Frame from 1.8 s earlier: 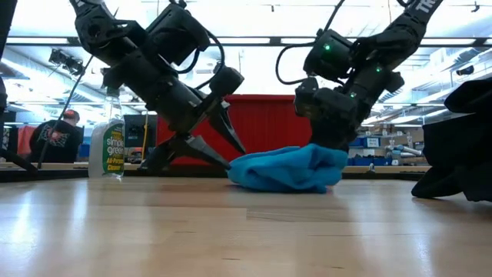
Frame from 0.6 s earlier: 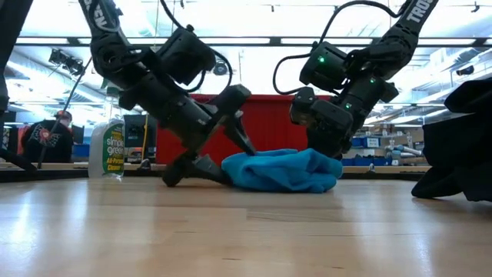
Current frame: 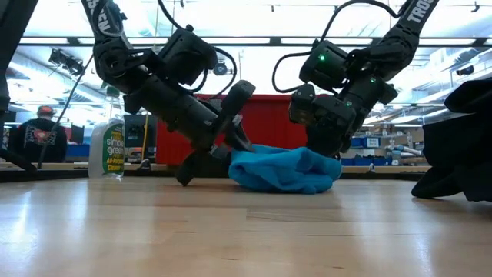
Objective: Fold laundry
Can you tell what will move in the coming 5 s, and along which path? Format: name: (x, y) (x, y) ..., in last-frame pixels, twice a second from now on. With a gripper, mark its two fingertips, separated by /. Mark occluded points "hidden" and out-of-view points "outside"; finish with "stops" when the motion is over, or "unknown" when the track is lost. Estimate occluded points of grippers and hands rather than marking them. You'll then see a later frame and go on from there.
turquoise cloth: (284, 169) (335, 99) (386, 29) hidden hidden hidden (490, 65) (488, 61) (484, 58) (480, 55) (480, 60)
robot's left gripper: (254, 172)/(263, 162) (289, 87)/(289, 85) outside outside outside outside outside outside outside outside outside
robot's right gripper: (295, 177)/(296, 183) (336, 59)/(333, 72) (356, 3)/(354, 15) outside outside outside outside outside outside outside outside

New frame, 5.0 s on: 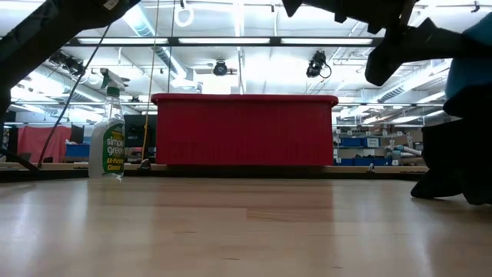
turquoise cloth: (480, 60) (481, 62) (481, 62) (490, 69) hidden (487, 71) stops
robot's left gripper: outside (484, 54)/outside (483, 54)/outside (474, 66)/outside (405, 69)/(426, 39) (406, 55)/(419, 37) (389, 87)/(398, 77) (321, 38)/(326, 24) outside (211, 3)/outside (201, 38)/(206, 27)
robot's right gripper: outside outside outside outside outside outside outside outside (294, 18)/(294, 19) (247, 28)/(247, 29) (242, 39)/(244, 41)

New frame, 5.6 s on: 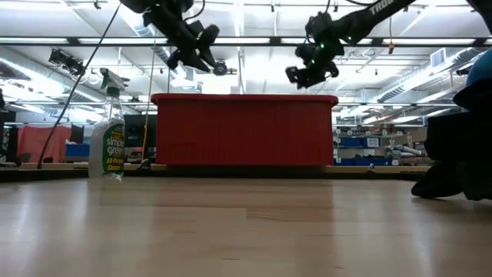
robot's left gripper: (210, 70)/(216, 66) (189, 99)/(195, 101) (191, 94)/(197, 96) (197, 80)/(204, 80) (197, 82)/(204, 82) (213, 118)/(220, 117) (200, 153)/(215, 151) (187, 168)/(197, 169) (214, 145)/(215, 145) (229, 75)/(230, 75) (228, 5)/(229, 4)
robot's right gripper: (294, 86)/(302, 86) (302, 104)/(308, 101) (290, 112)/(293, 109) (260, 103)/(261, 102) (253, 95)/(255, 95) (254, 100)/(258, 102) (251, 94)/(253, 98) (249, 90)/(251, 93) (249, 85)/(252, 89) (263, 43)/(265, 47) outside/(271, 7)

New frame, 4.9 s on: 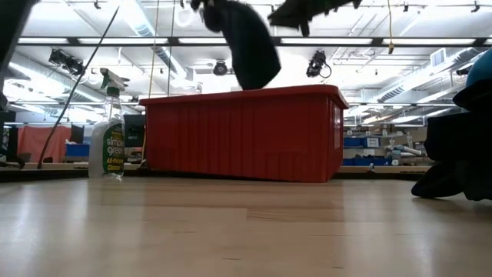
red plastic bin: (245, 133) (245, 133) (246, 132) (250, 124) (258, 129) stops
navy cloth with white tags: (246, 46) (220, 50) (147, 101) (129, 134) (155, 133) (161, 149) (149, 161) (146, 164) (146, 164) (172, 150) (216, 67)
robot's left gripper: (231, 14)/(232, 14) (213, 10)/(214, 9) (151, 42)/(151, 37) (140, 74)/(141, 71) (150, 76)/(152, 73) (153, 107)/(158, 102) (115, 118)/(119, 107) (118, 82)/(122, 69) (119, 81)/(125, 65) (122, 72)/(128, 54) (140, 21)/outside
robot's right gripper: (267, 19)/(268, 25) outside (221, 21)/(222, 32) (242, 125)/(246, 126) (258, 123)/(261, 124) (239, 88)/(242, 93) (228, 73)/(230, 81) (180, 84)/(187, 98) (145, 113)/(155, 128) (164, 132)/(164, 132) outside

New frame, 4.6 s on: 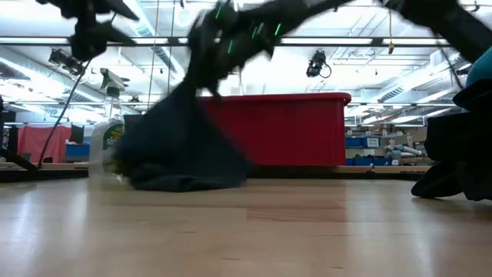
navy cloth with white tags: (181, 145) (229, 38) (248, 115) (206, 167) (184, 173) (184, 173) (189, 168) (213, 144) (229, 136) (238, 132) (239, 133)
robot's left gripper: (135, 48)/(137, 27) (142, 27)/(144, 6) (148, 55)/(154, 41) (146, 60)/(152, 47) (132, 89)/(133, 79) (144, 131)/(126, 127) (163, 141)/(158, 140) (218, 86)/(218, 86) (232, 71)/(232, 71) (239, 63)/(239, 63) (213, 92)/(218, 70)
robot's right gripper: (169, 97)/(169, 98) outside (234, 52)/(234, 52) (205, 68)/(205, 75) (212, 73)/(212, 88) (226, 57)/(227, 74) (252, 32)/(254, 49) (254, 22)/(255, 43) (243, 44)/(248, 71) (238, 73)/(240, 81) (242, 76)/(242, 77)

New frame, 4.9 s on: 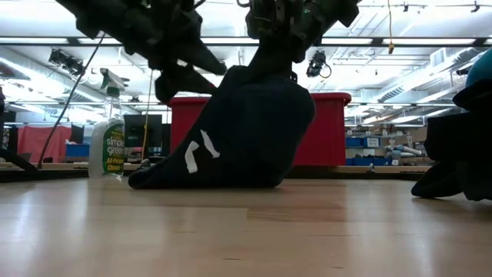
navy cloth with white tags: (240, 133) (234, 131) (233, 129) (236, 129) (236, 128) (234, 127) (226, 118) (222, 112) (229, 114) (224, 114) (219, 135)
robot's left gripper: (221, 90)/(226, 72) (168, 134)/(164, 133) (151, 178)/(149, 188) (143, 154)/(143, 160) (149, 149)/(161, 158) (165, 168)/(177, 176) (175, 147)/(176, 147) (191, 58)/(191, 58) (200, 44)/(200, 44) (184, 82)/(184, 82) (170, 86)/(169, 85)
robot's right gripper: (242, 80)/(243, 81) (238, 72)/(238, 73) (236, 71)/(237, 73) (240, 66)/(240, 68) (237, 65)/(237, 67) (236, 64)/(237, 66) (236, 55)/(237, 57) (247, 24)/(247, 25) (252, 47)/(252, 47) (268, 80)/(268, 81) (275, 91)/(274, 93)

